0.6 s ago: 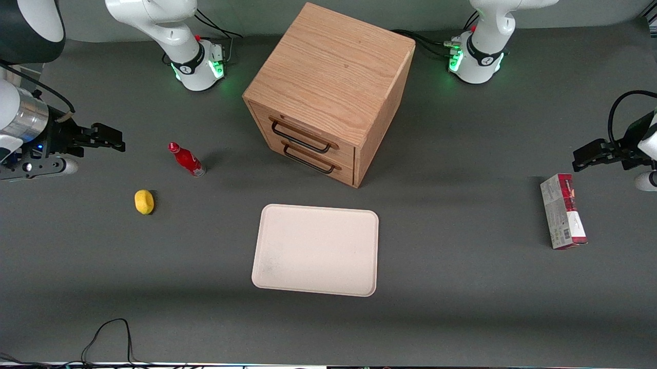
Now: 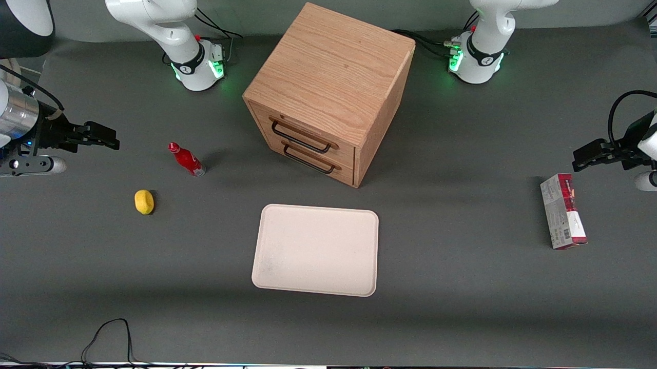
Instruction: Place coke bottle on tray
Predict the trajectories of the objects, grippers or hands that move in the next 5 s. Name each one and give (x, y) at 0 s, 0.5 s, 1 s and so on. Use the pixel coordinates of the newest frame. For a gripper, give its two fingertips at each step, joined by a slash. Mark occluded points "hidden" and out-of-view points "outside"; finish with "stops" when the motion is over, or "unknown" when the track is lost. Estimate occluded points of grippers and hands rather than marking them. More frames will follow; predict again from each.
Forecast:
gripper: (79, 149)/(117, 146) (81, 149)/(120, 146) (88, 130)/(126, 126) (98, 93)/(134, 90) (105, 96)/(140, 93) (131, 125)/(162, 123) (157, 149)/(185, 146) (163, 151)/(191, 147) (167, 151)/(189, 148) (174, 151)/(184, 150) (163, 147)/(173, 146)

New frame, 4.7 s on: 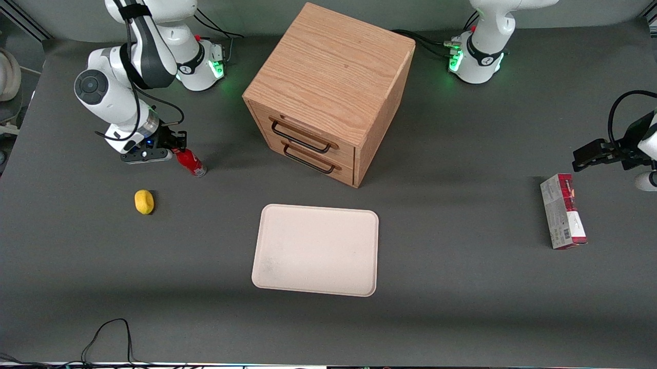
red coke bottle: (189, 160) (181, 170) (174, 180) (167, 190) (204, 219) (243, 248) (261, 261) stops
gripper: (174, 151)/(183, 150) (146, 140)/(156, 139) (104, 135)/(117, 134) (142, 184)/(154, 184) (220, 234)/(231, 236) (250, 250)/(260, 252) (249, 252)/(260, 254) (241, 249)/(272, 255) (235, 249)/(266, 255) (177, 219)/(212, 221) (107, 153)/(143, 149)

